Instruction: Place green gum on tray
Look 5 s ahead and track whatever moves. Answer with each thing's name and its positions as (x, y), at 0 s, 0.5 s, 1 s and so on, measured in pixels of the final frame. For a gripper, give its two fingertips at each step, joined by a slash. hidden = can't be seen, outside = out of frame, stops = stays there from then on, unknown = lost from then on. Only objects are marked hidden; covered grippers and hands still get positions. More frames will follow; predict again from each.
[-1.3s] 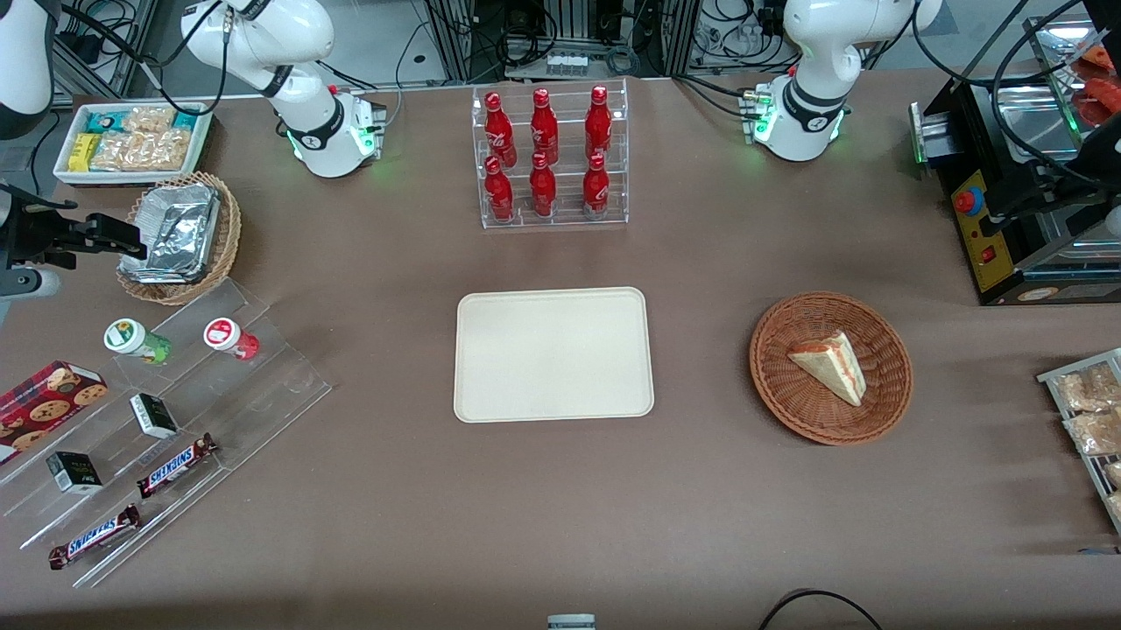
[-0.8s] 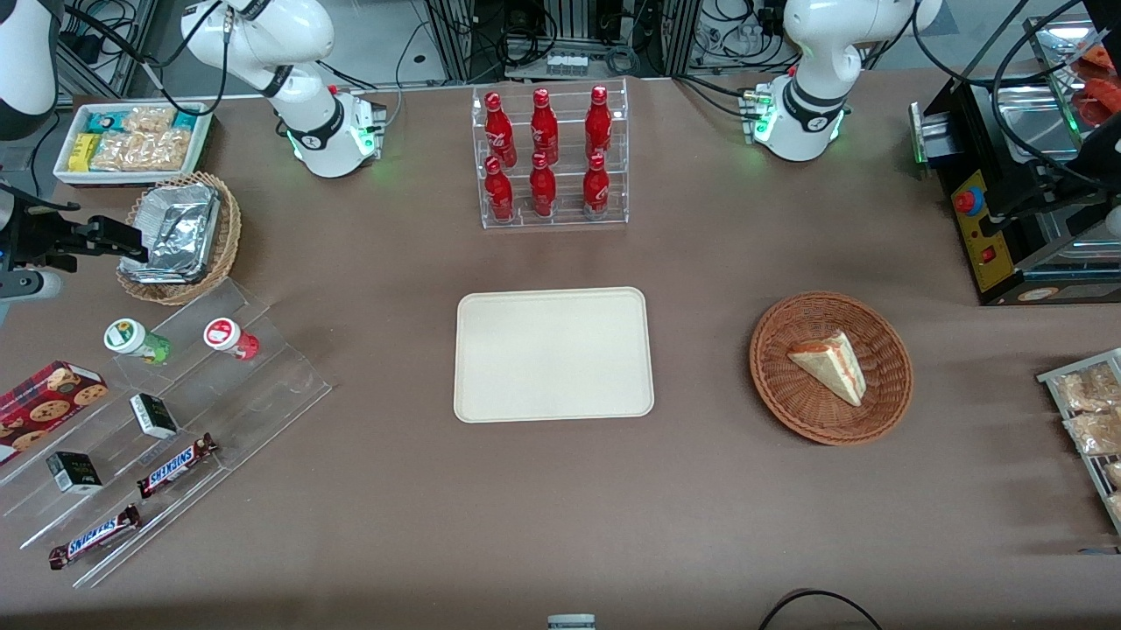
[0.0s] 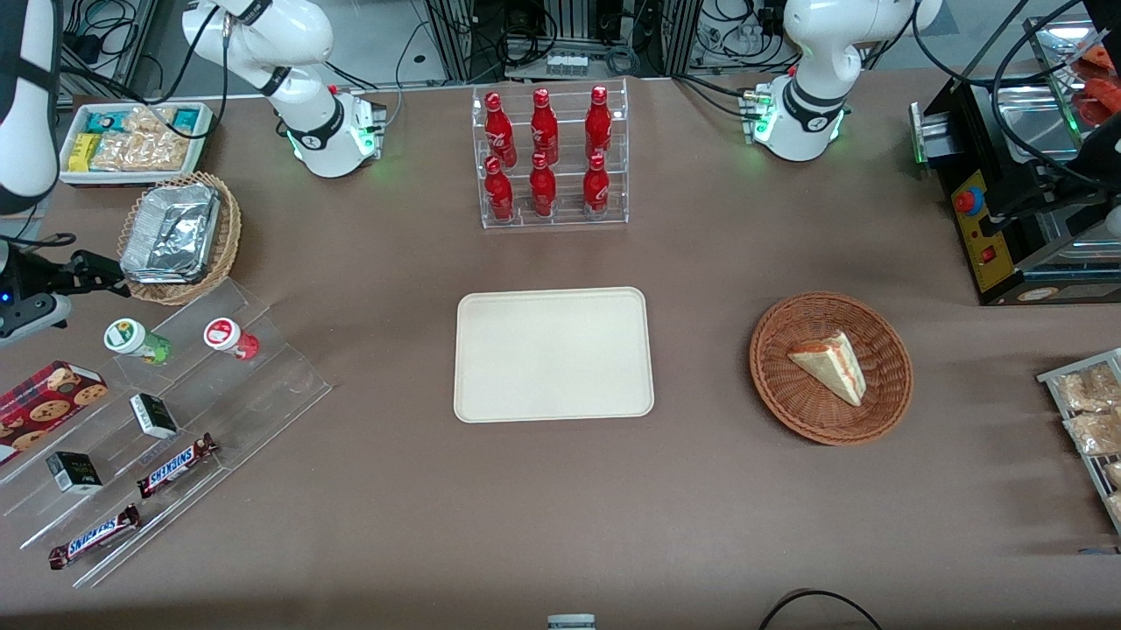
green gum canister: (137, 341) (137, 341) (137, 341) (137, 341) (144, 338) (169, 332) (286, 322) (396, 315) hidden hidden hidden
gripper: (66, 322)/(125, 293) (74, 352)/(121, 311) (89, 359)/(133, 320) (101, 357)/(143, 321) (115, 351)/(142, 328) (147, 338)/(175, 316) (262, 323)/(294, 308) (393, 305)/(427, 300) (495, 322)/(526, 325) (523, 330)/(552, 334) (532, 339)/(560, 345)

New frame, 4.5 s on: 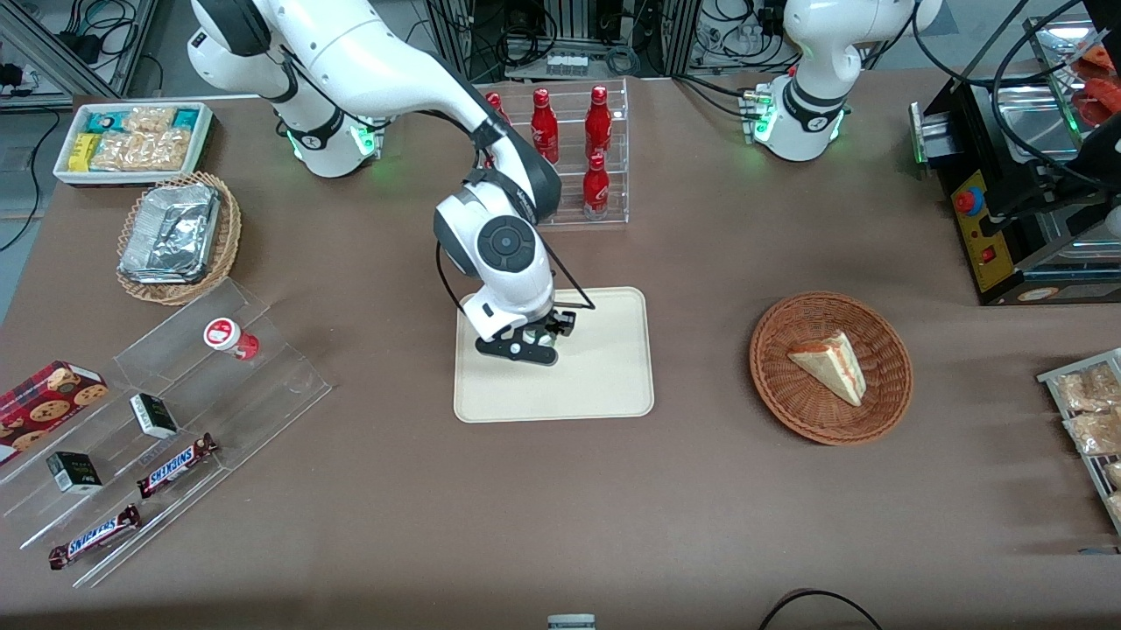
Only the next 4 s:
gripper: (524, 330)/(553, 335) (532, 340)/(560, 345) (528, 338)/(569, 345) (530, 339)/(575, 345) (510, 325)/(560, 326) (439, 323)/(492, 316) (342, 320)/(399, 314) (234, 303)/(288, 300) (154, 268)/(212, 264)

